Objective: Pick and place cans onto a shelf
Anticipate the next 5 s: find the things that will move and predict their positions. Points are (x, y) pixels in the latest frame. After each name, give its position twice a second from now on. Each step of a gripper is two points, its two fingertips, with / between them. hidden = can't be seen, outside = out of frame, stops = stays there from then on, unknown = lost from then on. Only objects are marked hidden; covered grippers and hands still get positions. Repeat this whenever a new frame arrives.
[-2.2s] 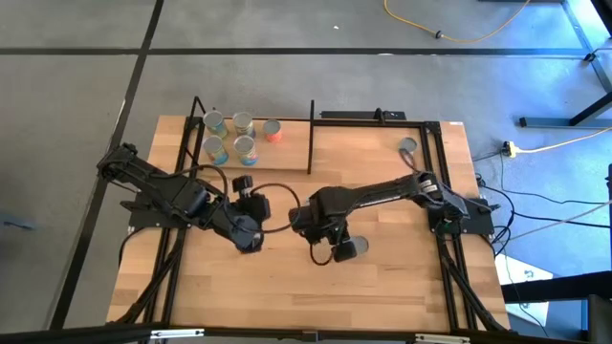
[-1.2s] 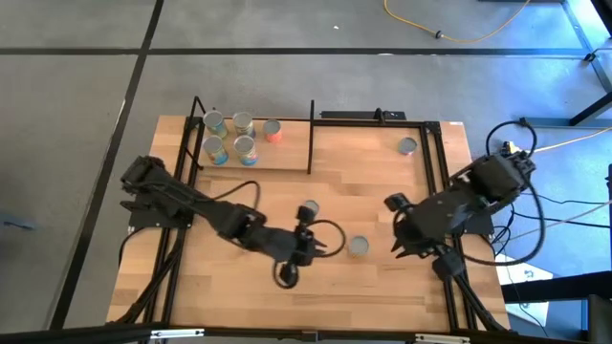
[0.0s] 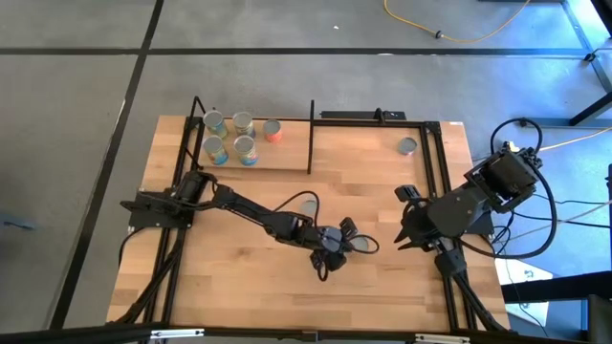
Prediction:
orange patterned can: (358, 247) (358, 247) (358, 246) (359, 246) (359, 245) (361, 244) (363, 242) (370, 238) (374, 246) (378, 254) (379, 261)
robot's left gripper: (354, 249)/(352, 251) (354, 250)/(351, 253) (354, 250)/(351, 252) (352, 249)/(350, 251) (354, 249)/(351, 251) (354, 249)/(352, 251) (352, 244)/(351, 245) (356, 238)/(356, 238) (352, 257)/(352, 257) (353, 243)/(353, 245) (352, 246)/(354, 248)
robot's right gripper: (399, 249)/(396, 244) (399, 249)/(396, 244) (399, 249)/(396, 244) (399, 249)/(396, 244) (399, 249)/(396, 244) (399, 250)/(396, 244) (399, 250)/(396, 244) (399, 249)/(396, 243) (409, 249)/(407, 243) (411, 246)/(412, 241) (398, 253)/(399, 249)

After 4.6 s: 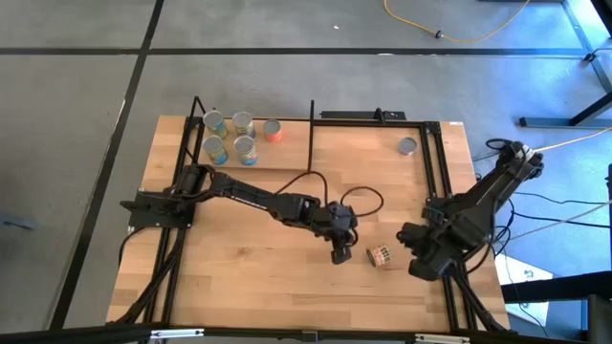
orange patterned can: (379, 256) (379, 262) (377, 263) (372, 263) (364, 264) (357, 265) (353, 265) (352, 265) (351, 263) (348, 261) (346, 262)
robot's left gripper: (354, 239)/(354, 241) (353, 255)/(355, 256) (357, 278)/(359, 279) (362, 261)/(364, 263) (353, 248)/(355, 250) (349, 251)/(351, 254) (345, 252)/(347, 254) (345, 252)/(347, 254) (343, 256)/(345, 258) (333, 252)/(335, 255) (325, 245)/(327, 248)
robot's right gripper: (411, 247)/(412, 242) (393, 260)/(394, 256) (387, 267)/(388, 263) (386, 275)/(385, 271) (380, 278)/(380, 274) (365, 277)/(366, 273) (361, 270)/(362, 266) (359, 270)/(360, 266) (356, 264)/(356, 260) (350, 260)/(350, 256) (350, 261)/(351, 256)

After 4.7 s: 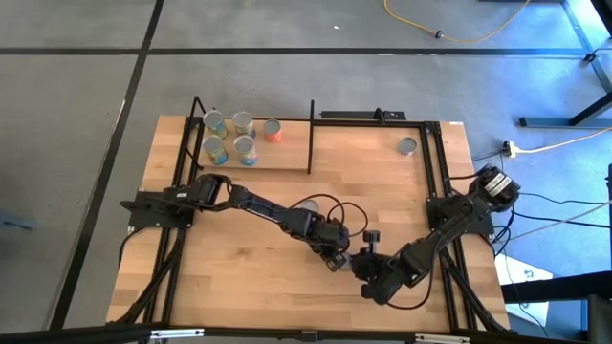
orange patterned can: (346, 262) (346, 261) (345, 261) (345, 261) (345, 260) (342, 259) (318, 252) (285, 247) stops
robot's left gripper: (327, 250)/(329, 253) (325, 244)/(327, 247) (319, 241)/(321, 243) (320, 238)/(322, 240) (314, 231)/(316, 233) (291, 219)/(294, 221) (270, 212)/(273, 215) (253, 220)/(256, 223) (238, 222)/(241, 225) (233, 230)/(235, 233) (241, 240)/(241, 245)
robot's right gripper: (350, 260)/(350, 256) (351, 259)/(351, 255) (350, 254)/(350, 251) (349, 256)/(350, 252) (348, 258)/(348, 255) (342, 251)/(342, 250) (317, 245)/(317, 245) (284, 240)/(284, 240) (281, 241)/(280, 239) (277, 243)/(276, 239) (322, 250)/(319, 245)

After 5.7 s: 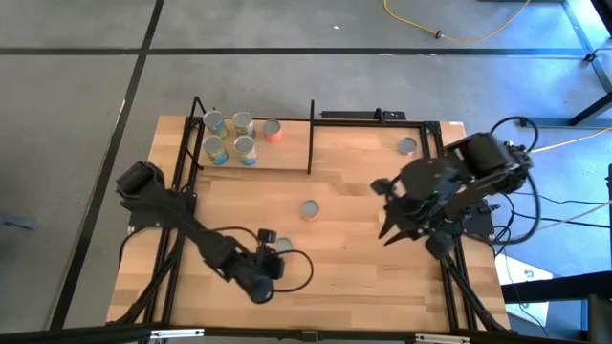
robot's left gripper: (282, 261)/(281, 265) (288, 255)/(288, 259) (289, 252)/(289, 255) (291, 245)/(291, 249) (291, 244)/(291, 248) (289, 240)/(289, 240) (288, 211)/(288, 211) (282, 169)/(282, 169) (278, 156)/(278, 156) (276, 158)/(276, 158) (282, 155)/(283, 157)
robot's right gripper: (384, 245)/(379, 239) (396, 235)/(392, 228) (397, 235)/(392, 228) (397, 235)/(392, 228) (396, 235)/(392, 228) (396, 235)/(392, 228) (405, 222)/(400, 215) (409, 193)/(405, 186) (402, 179)/(400, 173) stops

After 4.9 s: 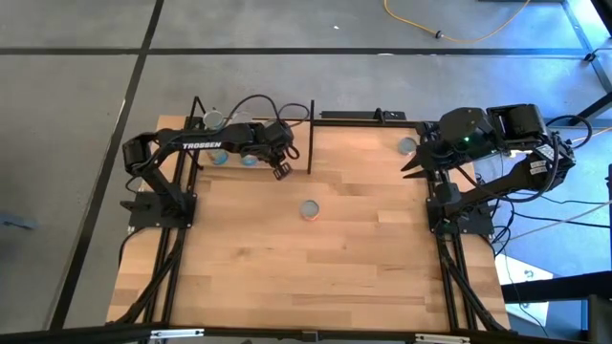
robot's left gripper: (282, 156)/(283, 158) (282, 151)/(283, 153) (294, 186)/(294, 188) (305, 214)/(304, 216) (305, 215)/(304, 217) (317, 217)/(316, 221) (308, 216)/(308, 220) stops

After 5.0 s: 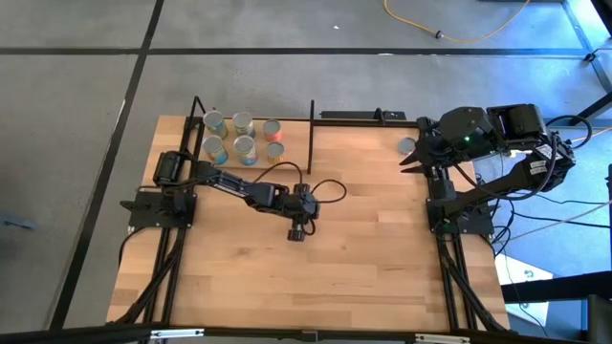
small red can: (310, 210) hidden hidden hidden hidden hidden hidden hidden hidden (295, 134) (295, 134)
robot's left gripper: (310, 218)/(310, 219) (305, 220)/(305, 220) (316, 198)/(316, 198) (309, 138)/(309, 138) (304, 120)/(304, 120) (302, 126)/(302, 126) (301, 133)/(301, 133) (300, 136)/(301, 137) (300, 136)/(301, 138) (301, 132)/(301, 134) (300, 109)/(301, 111)
robot's right gripper: (401, 172)/(400, 166) (401, 172)/(400, 166) (401, 172)/(400, 166) (401, 172)/(400, 166) (398, 171)/(397, 164) (394, 167)/(393, 161) (393, 165)/(392, 159) (393, 164)/(392, 157) (393, 164)/(392, 157) (393, 164)/(392, 157) (409, 137)/(412, 132)

